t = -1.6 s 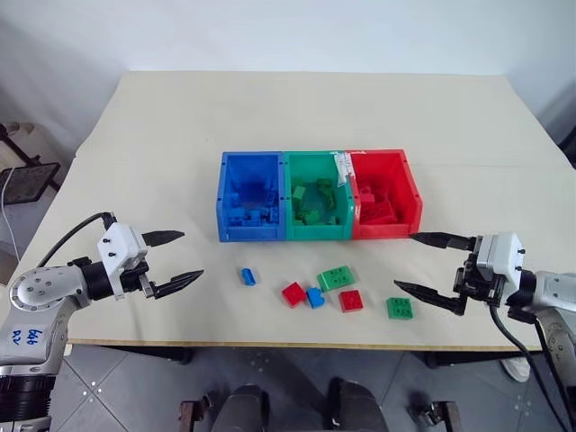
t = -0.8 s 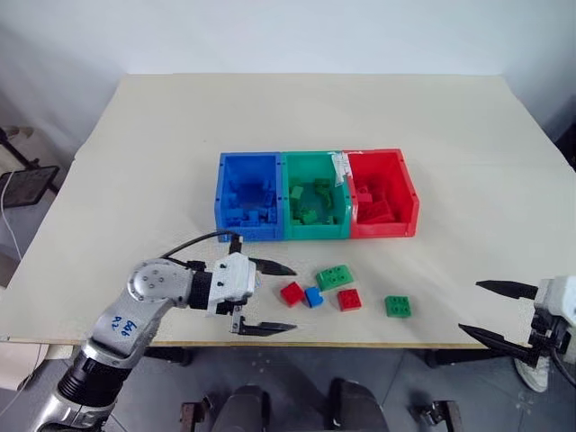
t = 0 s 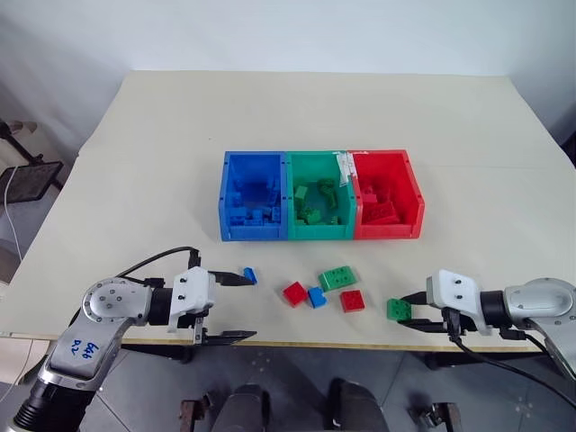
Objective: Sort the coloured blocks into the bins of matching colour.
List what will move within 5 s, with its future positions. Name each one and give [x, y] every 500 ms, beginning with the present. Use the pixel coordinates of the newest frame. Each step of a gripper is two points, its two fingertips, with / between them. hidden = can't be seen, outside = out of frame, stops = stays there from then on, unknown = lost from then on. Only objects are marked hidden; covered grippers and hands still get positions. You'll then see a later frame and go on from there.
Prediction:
square green block: [399, 310] [348, 241] [309, 194] [303, 204] [299, 204] [300, 203] [300, 203] [298, 204] [295, 204] stops
red block: [353, 301] [349, 301] [348, 301] [350, 300] [347, 299] [352, 282] [365, 217] [382, 175] [372, 178] [363, 181] [362, 182]
long green block: [337, 278] [334, 279] [333, 279] [335, 278] [331, 277] [332, 277] [332, 277] [331, 277] [329, 277] [326, 276] [323, 245]
narrow blue block: [249, 276] [245, 278] [244, 278] [246, 277] [243, 277] [245, 277] [244, 277] [243, 278] [241, 278] stops
left gripper: [254, 283]/[257, 332] [225, 256]/[240, 298] [213, 239]/[235, 278] [248, 250]/[259, 296] [268, 263]/[270, 313] [256, 266]/[260, 315] [245, 242]/[258, 287] [235, 236]/[250, 278] [239, 251]/[250, 295] [243, 265]/[249, 312] [224, 257]/[237, 301]
right gripper: [400, 299]/[397, 321] [354, 225]/[342, 251] [341, 187]/[324, 219] [403, 241]/[390, 285] [392, 275]/[390, 320] [346, 270]/[349, 311] [369, 207]/[355, 230] [388, 183]/[374, 208] [377, 212]/[371, 246] [365, 242]/[368, 285] [333, 224]/[332, 258]

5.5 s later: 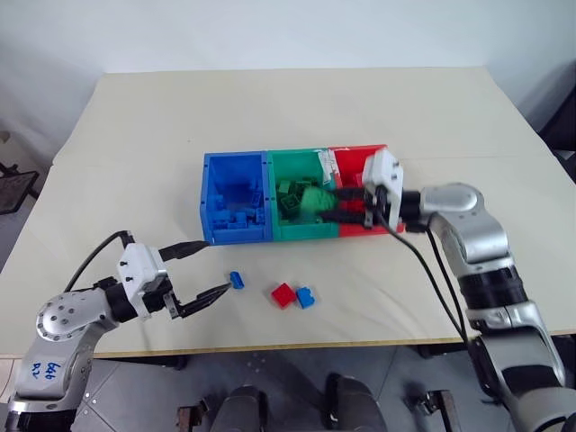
long green block: [318, 202] [305, 197] [307, 200] [303, 200] [306, 200] [304, 200] [299, 202] [298, 201] [298, 201] [312, 201] [312, 201]
square blue block: [305, 297] [305, 298] [308, 297] [305, 297] [308, 297] [298, 269] [235, 169] [229, 181] [222, 193] [238, 191] [238, 191]
left gripper: [210, 243]/[231, 283] [197, 242]/[221, 280] [201, 243]/[220, 283] [231, 270]/[236, 320] [215, 281]/[224, 329] [202, 271]/[218, 315] [168, 247]/[199, 281] [176, 253]/[198, 291] [183, 259]/[196, 301] [280, 265]/[274, 313] [305, 275]/[292, 317]
right gripper: [328, 193]/[316, 214] [330, 174]/[316, 206] [394, 248]/[391, 293] [385, 266]/[387, 312] [304, 281]/[313, 321] [289, 261]/[291, 282] [231, 158]/[221, 180] [315, 207]/[308, 241] [398, 257]/[394, 301] [399, 274]/[395, 324] [394, 279]/[388, 329]

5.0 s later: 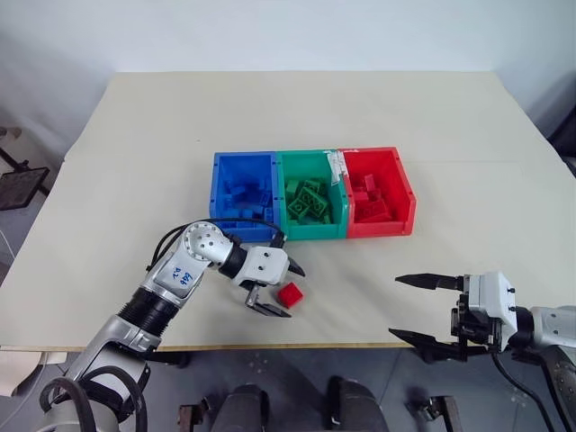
red block: [290, 295] [307, 267] [361, 176] [380, 193] stops
narrow blue block: hidden hidden [249, 276] hidden hidden [243, 279] [242, 279] [243, 263] [253, 185] [251, 188] [252, 193]
left gripper: [305, 275]/[292, 317] [314, 258]/[312, 280] [357, 163]/[375, 185] [371, 161]/[396, 190] [262, 209]/[282, 242] [171, 260]/[186, 297] [212, 266]/[223, 292] [246, 254]/[256, 272] [251, 176]/[270, 192] [228, 190]/[250, 211] [187, 226]/[207, 264]
right gripper: [394, 279]/[388, 329] [413, 268]/[396, 311] [472, 226]/[426, 251] [449, 229]/[404, 255] [393, 239]/[372, 278] [346, 248]/[343, 297] [345, 252]/[341, 301] [350, 247]/[343, 294] [383, 204]/[355, 245] [386, 208]/[359, 249] [390, 225]/[371, 268]

